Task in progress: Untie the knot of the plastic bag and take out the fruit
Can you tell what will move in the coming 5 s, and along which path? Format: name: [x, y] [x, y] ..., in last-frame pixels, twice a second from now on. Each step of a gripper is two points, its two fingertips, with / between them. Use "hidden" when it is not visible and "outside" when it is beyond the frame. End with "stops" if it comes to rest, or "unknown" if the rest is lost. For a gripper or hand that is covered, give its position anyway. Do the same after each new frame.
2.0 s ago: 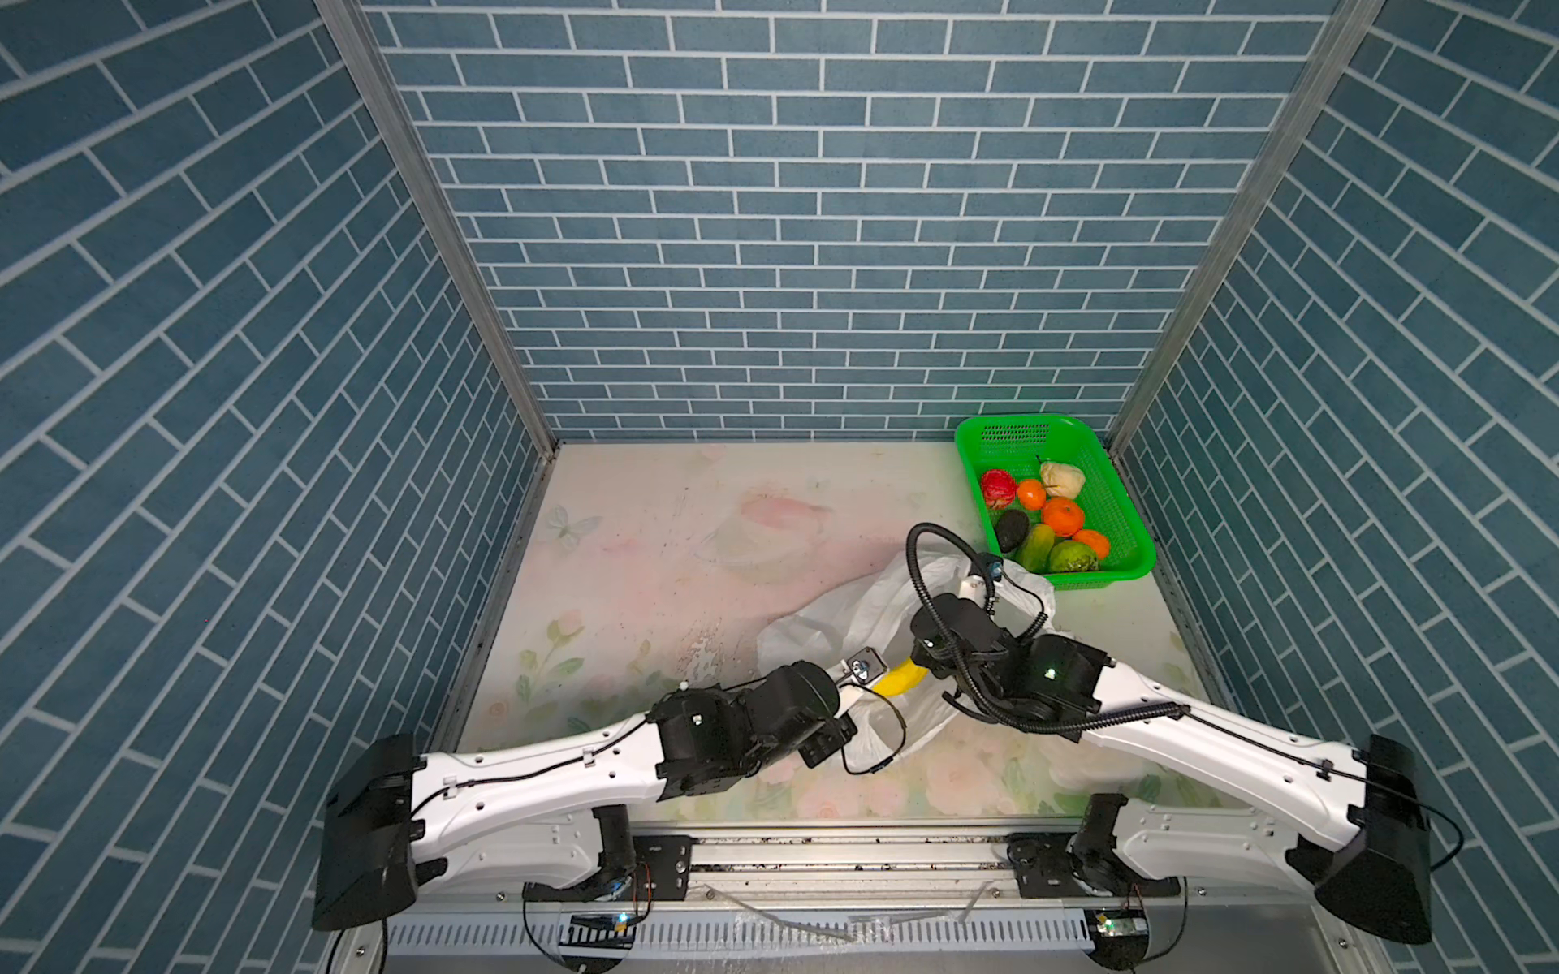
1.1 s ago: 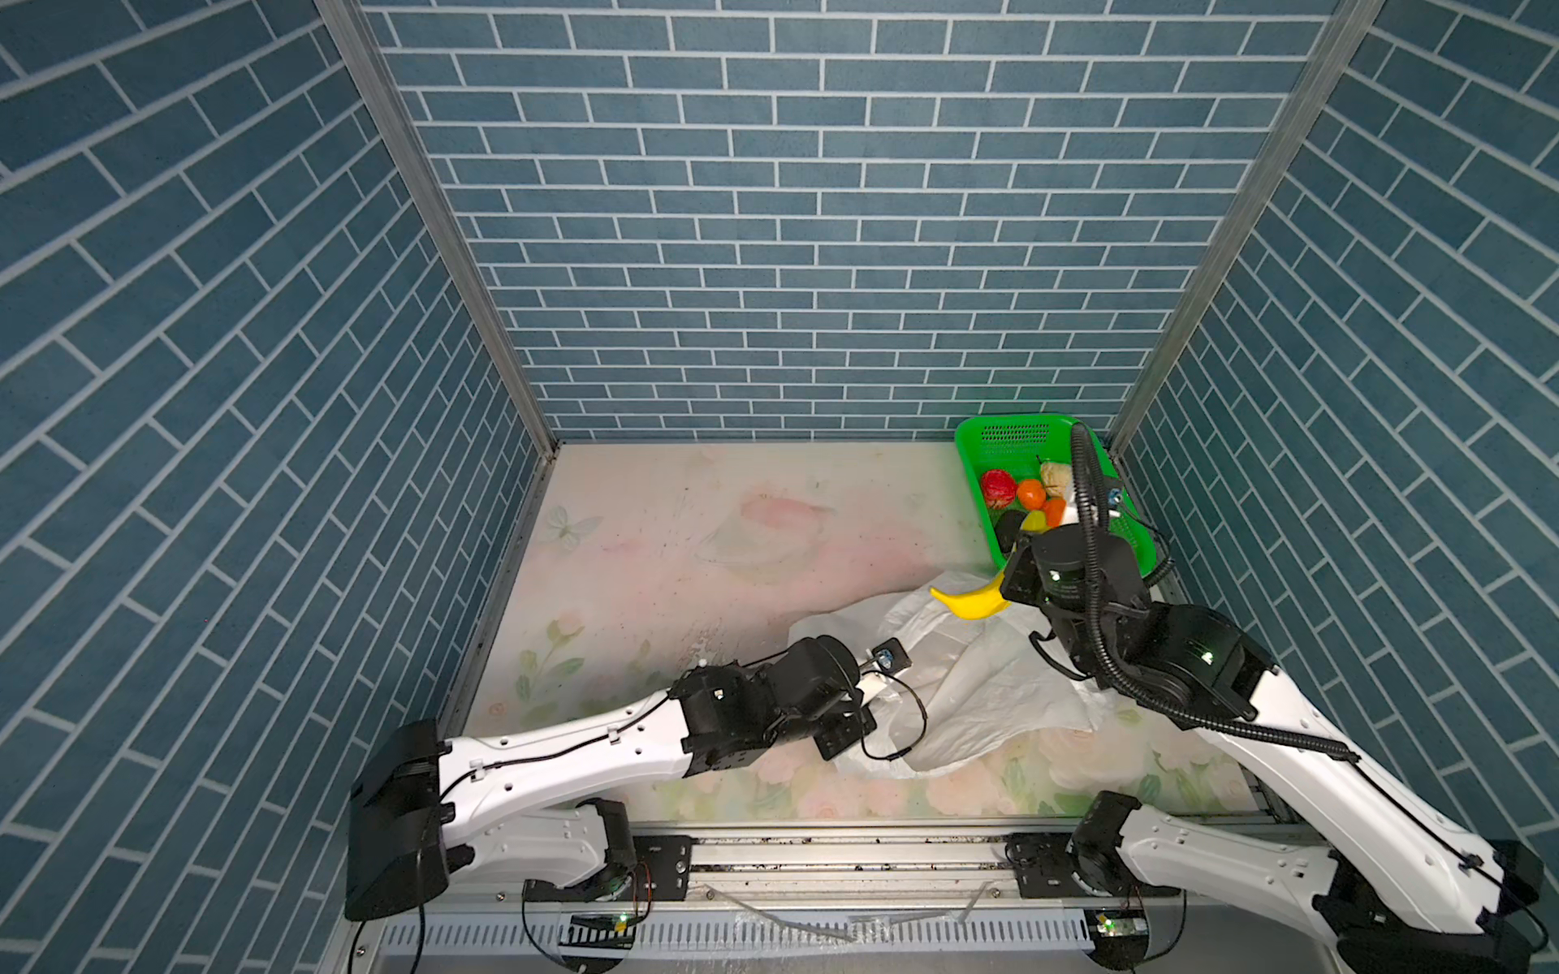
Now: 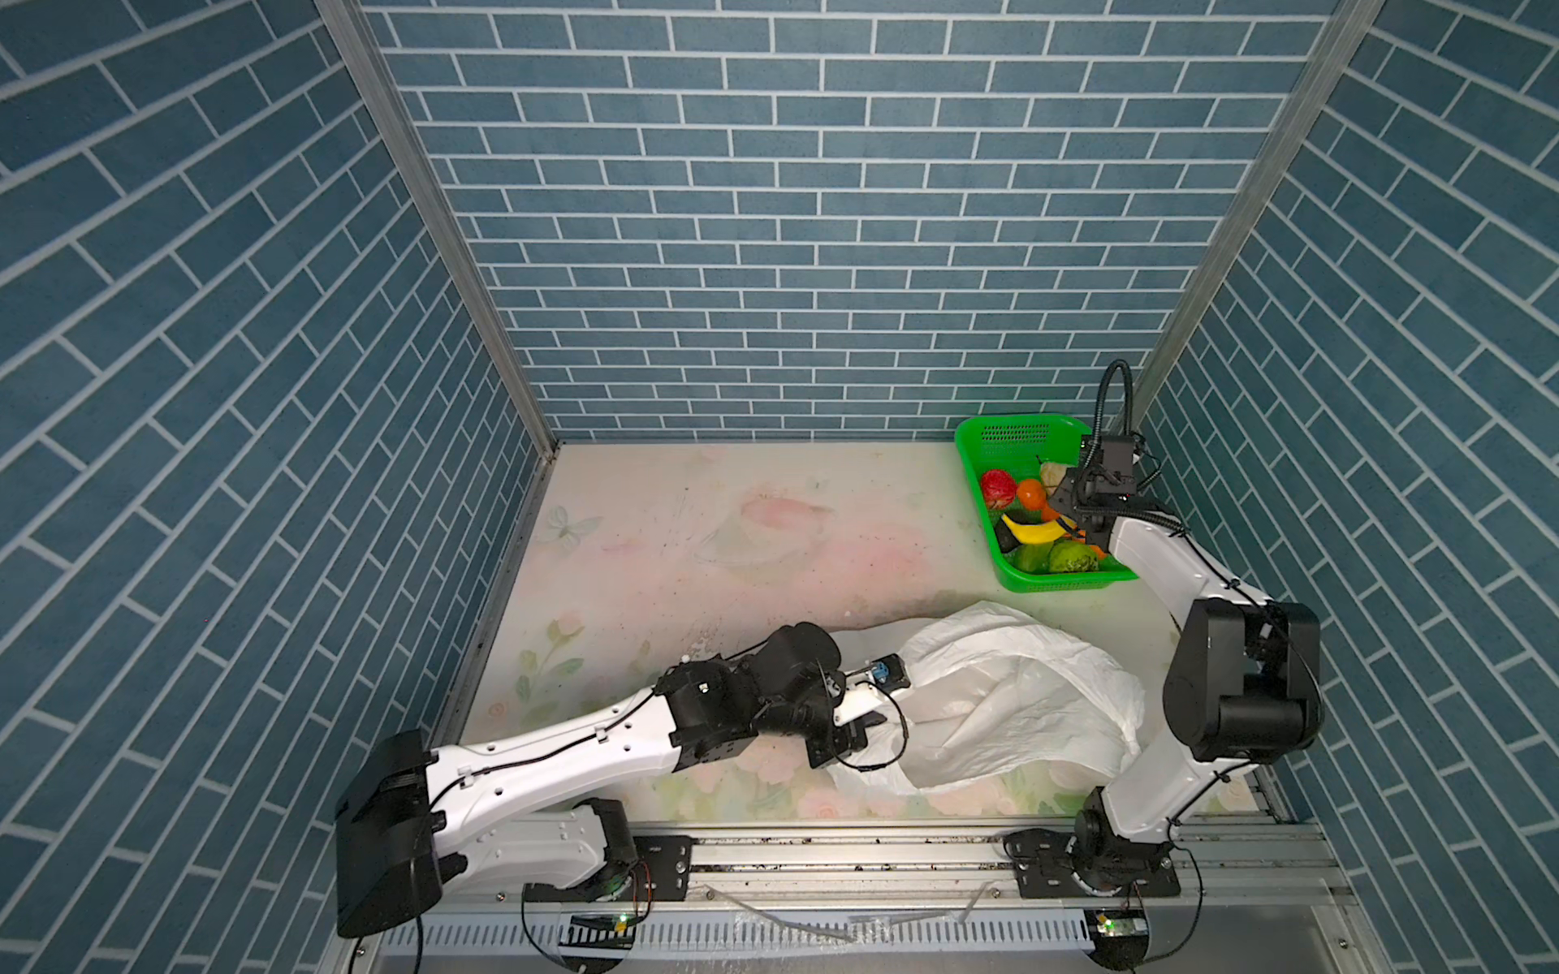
white plastic bag: [984, 699] [984, 689] [991, 699] [986, 706] [977, 704] [970, 704] [966, 712] [954, 707] [938, 684] [911, 670] [899, 666]
robot's left gripper: [884, 720]/[884, 721] [893, 713]/[893, 714] [891, 705]/[891, 706] [882, 705]/[882, 706] [877, 703]/[877, 704] [876, 701]/[876, 702] [873, 697]/[873, 698] [873, 697]/[874, 698] [871, 703]/[871, 704] [849, 721]/[849, 721] [829, 711]/[829, 712]
robot's right gripper: [1079, 493]/[1090, 498] [1077, 472]/[1112, 491] [1045, 460]/[1085, 478] [956, 601]/[993, 602] [925, 704]/[960, 689] [920, 749]/[953, 728] [910, 782]/[945, 758] [903, 752]/[944, 742] [865, 720]/[907, 719] [837, 714]/[884, 715] [823, 705]/[869, 711]

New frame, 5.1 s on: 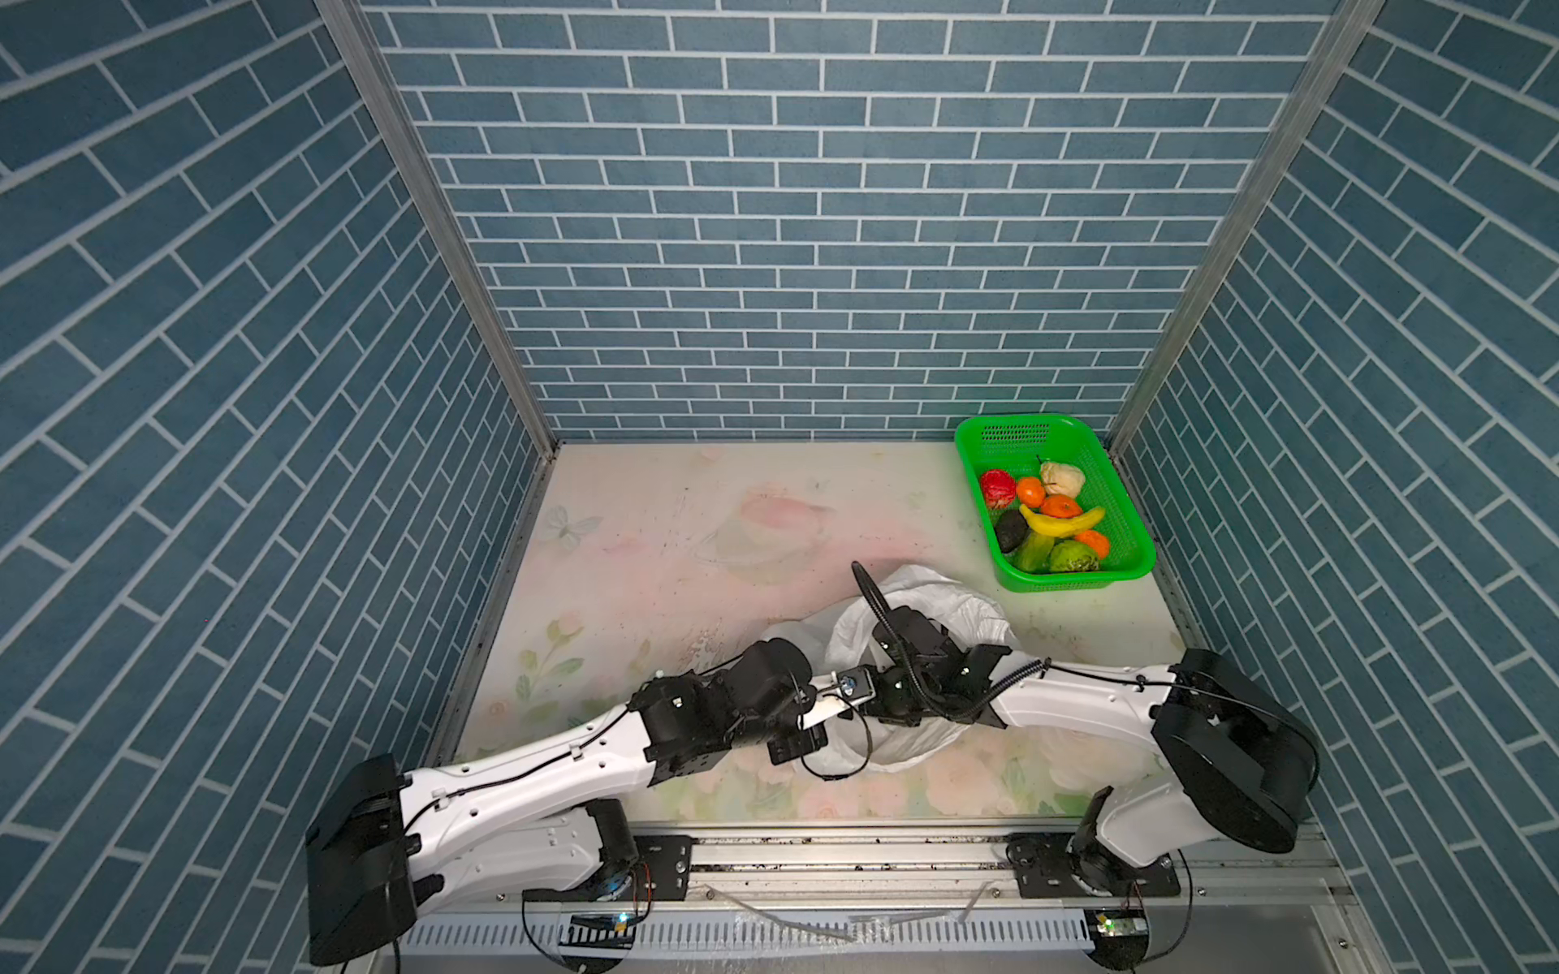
white plastic bag: [896, 665] [905, 651] [905, 653] [900, 651] [917, 655] [970, 694] [957, 687] [950, 685] [940, 687] [912, 673] [879, 655]
robot's left gripper: [833, 706]/[833, 707] [868, 687]/[868, 688] [878, 686]/[878, 687] [872, 694]/[872, 695] [892, 693]/[892, 694] [912, 756]/[912, 757] [892, 723]/[892, 724] [859, 696]/[859, 697] [829, 704]/[830, 704] [817, 717]/[817, 718] [811, 718]/[811, 718]
robot's right gripper: [820, 702]/[865, 709] [802, 682]/[839, 691] [787, 686]/[815, 697] [766, 709]/[795, 714] [866, 680]/[907, 698] [945, 707]/[993, 734] [909, 705]/[954, 725] [967, 720]/[1018, 747] [974, 731]/[1029, 755] [897, 685]/[946, 697] [834, 678]/[883, 685]

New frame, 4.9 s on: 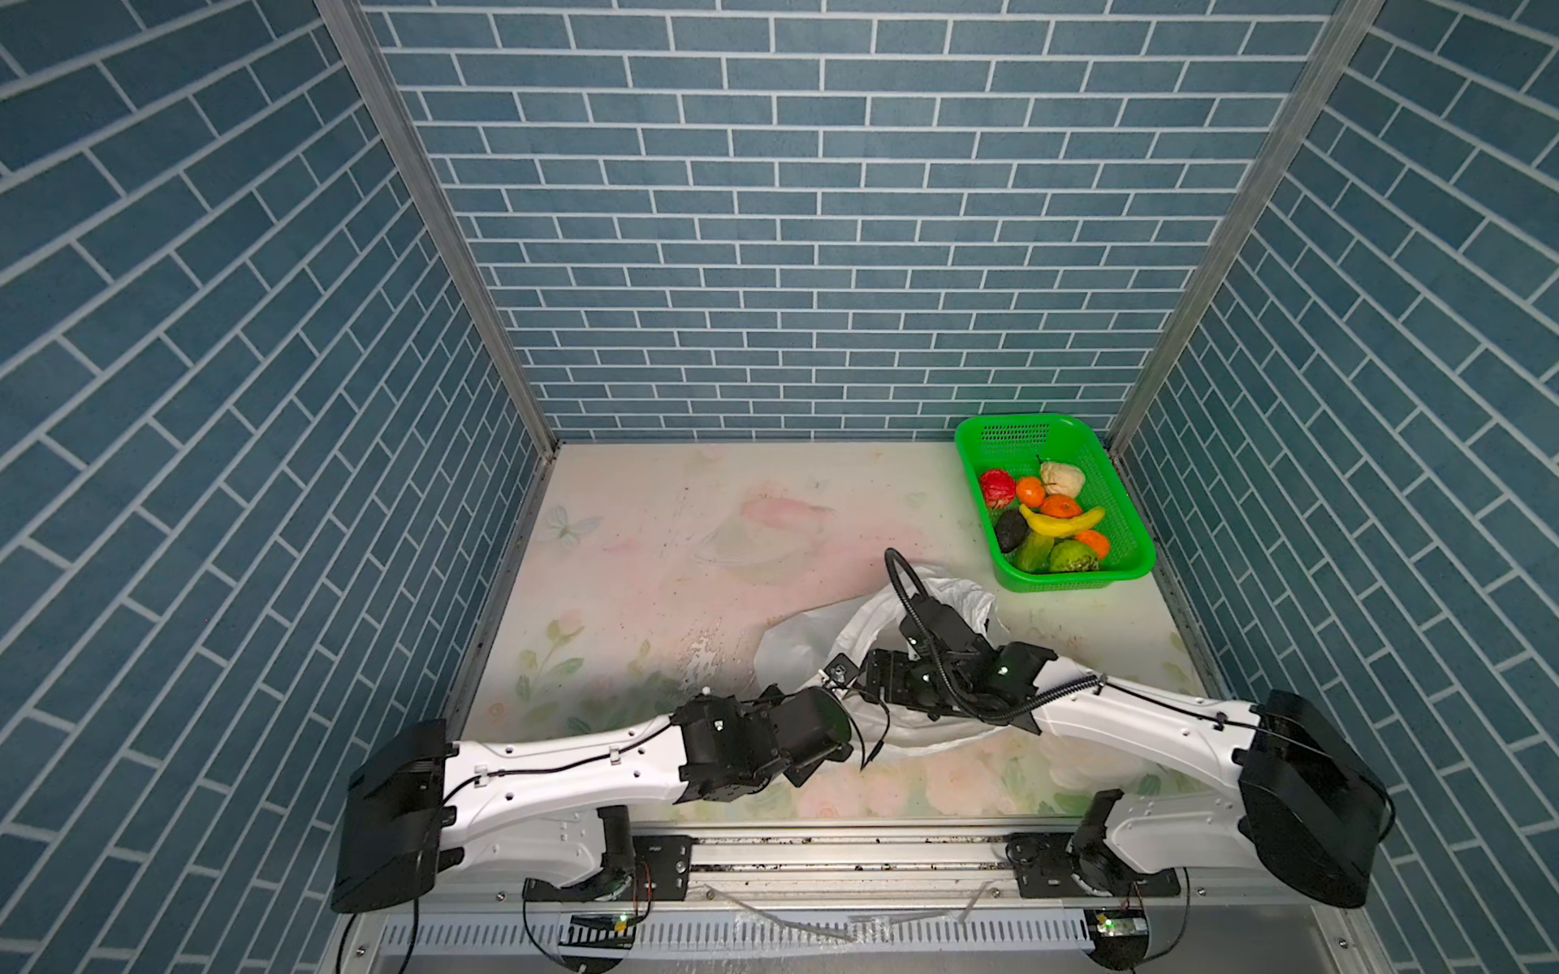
white plastic bag: [887, 657] [850, 645] [838, 638] [831, 643] [828, 633] [833, 653] [840, 657] [860, 653] [916, 650] [935, 657] [907, 659]
robot's left gripper: [811, 716]/[812, 717] [797, 727]/[798, 727] [790, 725]/[790, 726] [765, 704]/[790, 724] [776, 651]/[837, 694] [790, 666]/[847, 717] [786, 644]/[841, 693] [776, 655]/[793, 669] [867, 635]/[868, 636] [866, 675]/[867, 675] [859, 668]/[860, 668]
robot's right gripper: [850, 681]/[898, 689] [796, 680]/[849, 684] [788, 682]/[839, 683] [828, 669]/[885, 674] [843, 676]/[901, 680] [853, 669]/[912, 673] [860, 667]/[919, 671] [884, 671]/[943, 679] [928, 656]/[990, 671] [886, 649]/[940, 665] [842, 647]/[890, 667]

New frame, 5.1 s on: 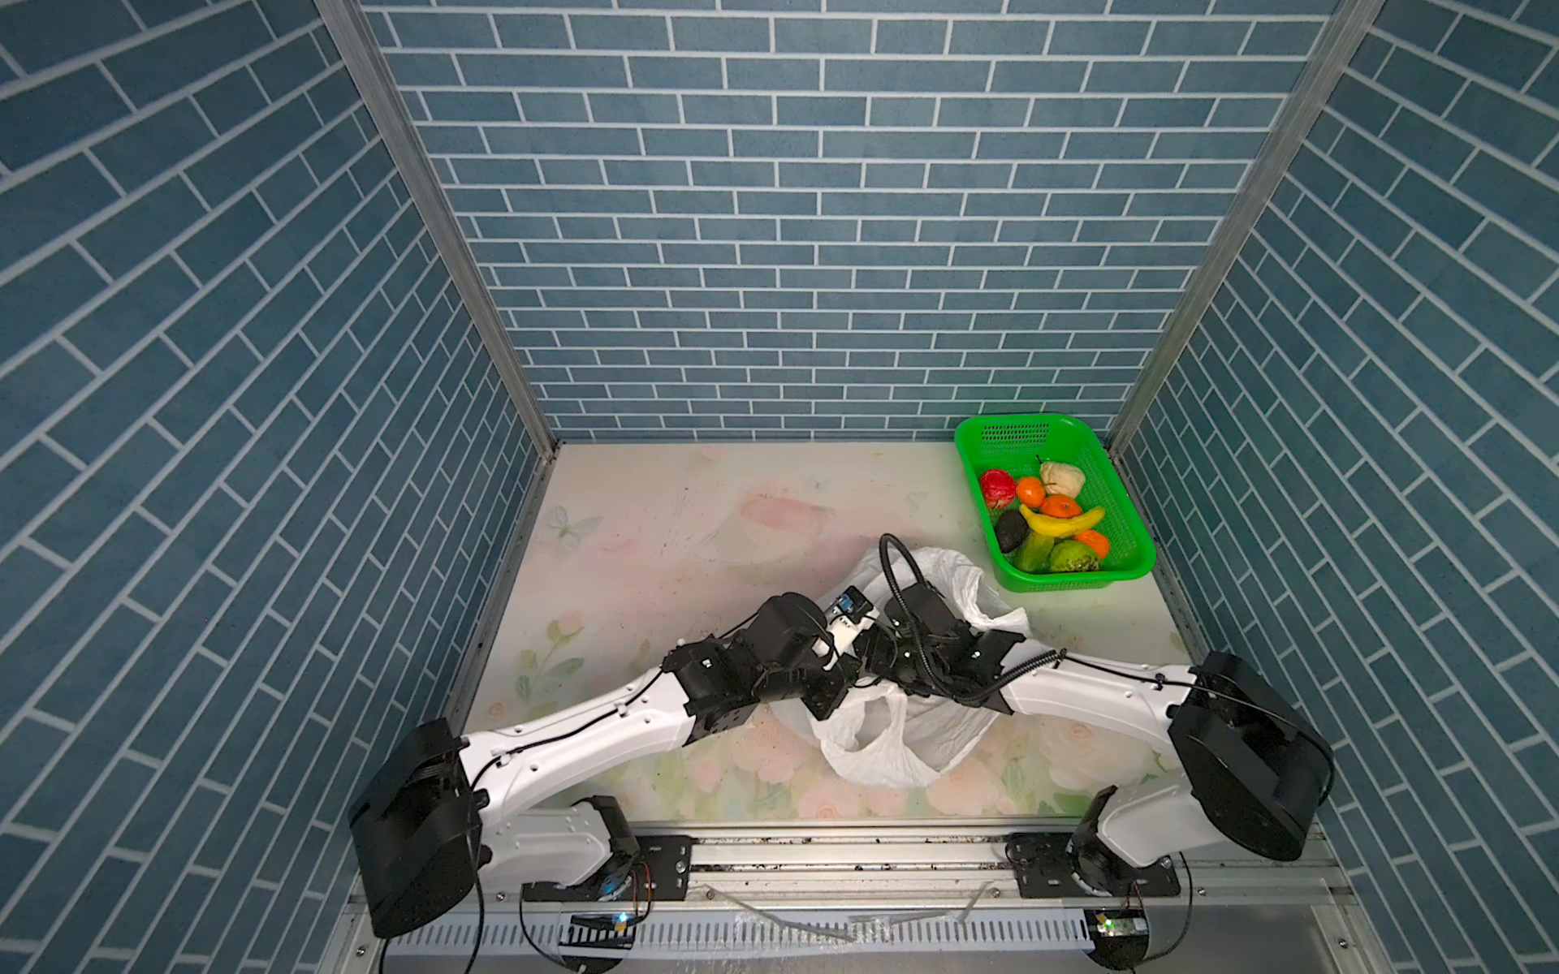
white plastic bag: [901, 660] [883, 669] [862, 684] [850, 684] [833, 677] [818, 677] [814, 672] [803, 665] [805, 665] [828, 659] [855, 637]
dark green round fruit: hidden hidden [835, 709] [826, 704] [814, 694] hidden hidden hidden hidden hidden [851, 634]
robot's left gripper: [859, 665]/[860, 665] [832, 660]/[833, 661] [813, 734]/[814, 735] [799, 716]/[800, 717] [792, 715]/[793, 715] [786, 722]/[787, 722] [790, 720]/[790, 721] [790, 721]/[791, 722] [789, 717]/[790, 717] [792, 698]/[792, 699] [797, 661]/[797, 662]
robot's right gripper: [837, 648]/[884, 667] [786, 666]/[833, 678] [841, 666]/[894, 680] [825, 686]/[875, 692] [783, 693]/[835, 679] [792, 691]/[838, 678] [785, 675]/[839, 658] [776, 669]/[813, 655] [792, 670]/[820, 659] [818, 676]/[845, 666] [848, 671]/[876, 663]

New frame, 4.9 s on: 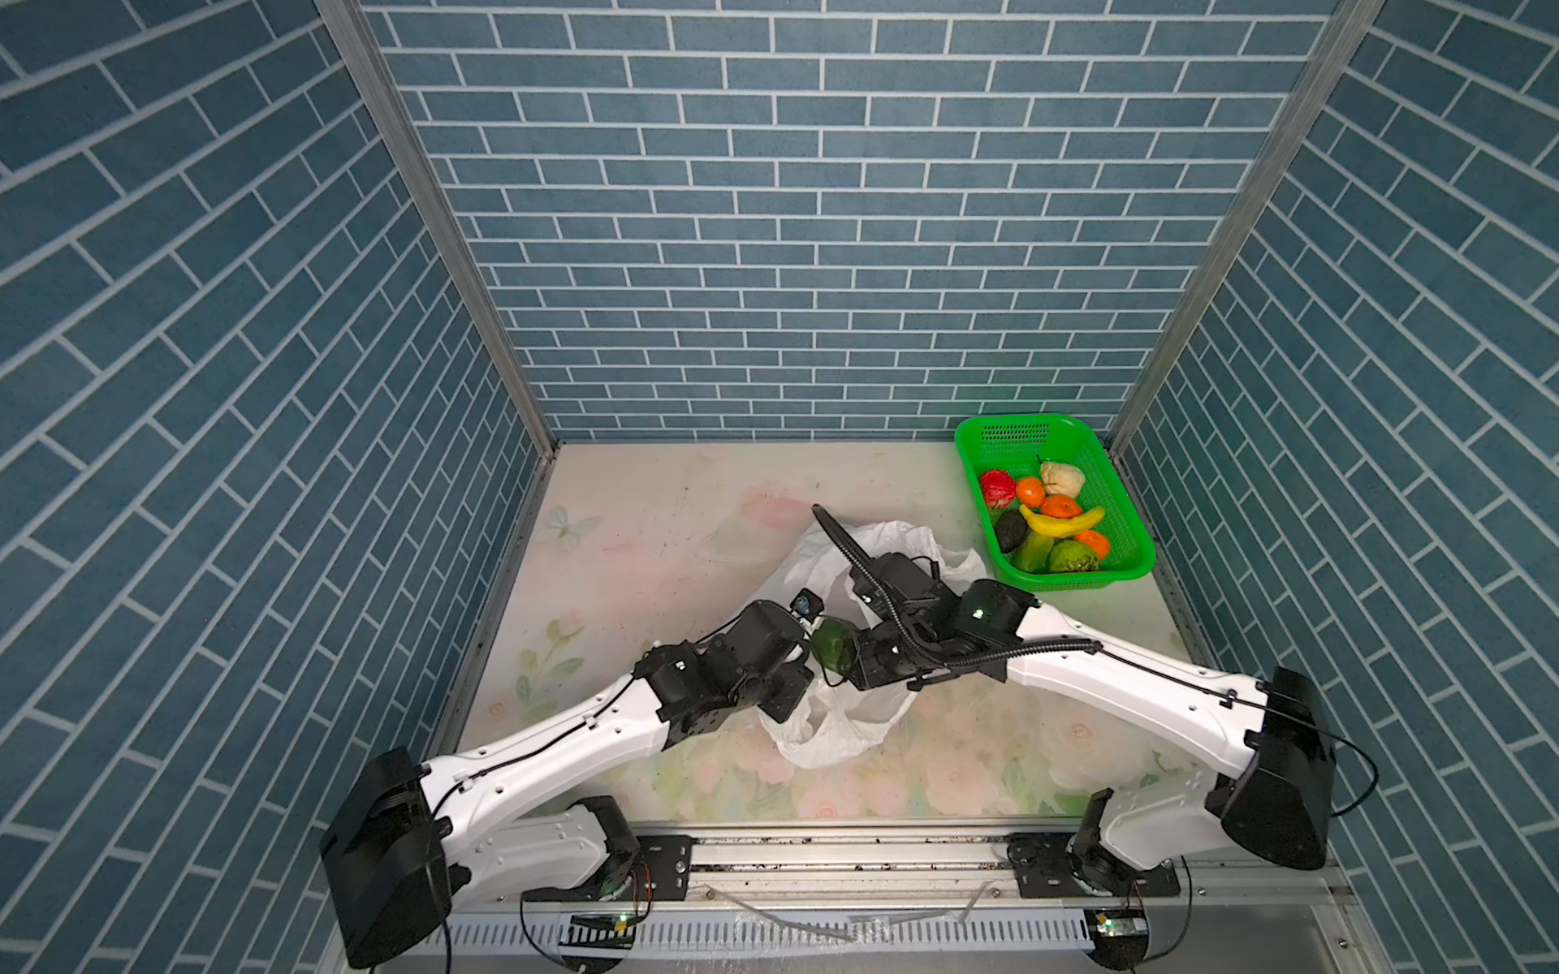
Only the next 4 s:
white plastic bag: [855, 638] [855, 631] [855, 624] [860, 593] [869, 547] [868, 523] [858, 524] stops
yellow banana: [1060, 521] hidden hidden hidden [1060, 499] stops
dark green round fruit: [833, 645] [920, 587] [1008, 530] [1038, 511] [1031, 518] [1028, 523] [1030, 524] [1030, 519] [1030, 509]
robot's left gripper: [797, 667]/[798, 667] [794, 659]/[795, 660] [790, 656]/[791, 656] [789, 644]/[789, 644] [797, 577]/[798, 577] [798, 540]/[852, 569] [699, 567]/[763, 585] [618, 591]/[681, 597] [601, 581]/[663, 580]
robot's right gripper: [840, 669]/[868, 661] [900, 605]/[929, 602] [1036, 533]/[1065, 541] [1032, 529]/[1062, 538] [1037, 510]/[1084, 525] [1020, 557]/[1071, 572] [1014, 586]/[1074, 595] [1027, 589]/[1085, 594] [1035, 579]/[1093, 586]

